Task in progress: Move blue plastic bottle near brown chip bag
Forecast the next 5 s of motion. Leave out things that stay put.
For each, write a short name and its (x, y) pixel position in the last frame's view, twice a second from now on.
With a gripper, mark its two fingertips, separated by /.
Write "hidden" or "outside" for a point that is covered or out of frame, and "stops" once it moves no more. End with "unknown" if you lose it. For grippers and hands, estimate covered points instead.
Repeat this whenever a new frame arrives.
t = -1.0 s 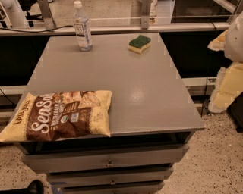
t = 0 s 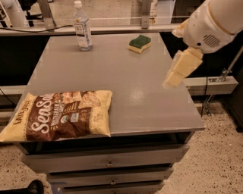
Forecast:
robot gripper with yellow fingers: (166, 86)/(173, 33) (136, 66)/(153, 20) (123, 59)/(144, 16) (114, 59)/(137, 19) (93, 61)/(119, 28) (85, 52)/(113, 22) (78, 45)/(107, 18) (72, 40)/(99, 16) (67, 34)/(90, 15) (71, 31)/(81, 21) (73, 33)/(82, 23)

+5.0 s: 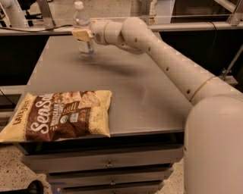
clear plastic bottle with white cap: (84, 31) (87, 32) (90, 39) (90, 47) (86, 55) (82, 61) (80, 64) (79, 67) (78, 70) stops
robot gripper with yellow fingers: (73, 33)/(82, 23) (74, 34)/(85, 24) (77, 43)/(88, 30) (77, 53)/(88, 38) (74, 62)/(84, 45) (69, 67)/(79, 50) (67, 71)/(77, 54) (66, 74)/(77, 57) (65, 78)/(76, 60) (65, 78)/(76, 60) (64, 84)/(82, 59)

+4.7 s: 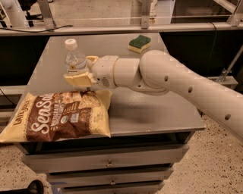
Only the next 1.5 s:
robot gripper with yellow fingers: (65, 78)/(76, 59) (64, 88)/(84, 59) (71, 94)/(96, 58) (78, 96)/(105, 56)

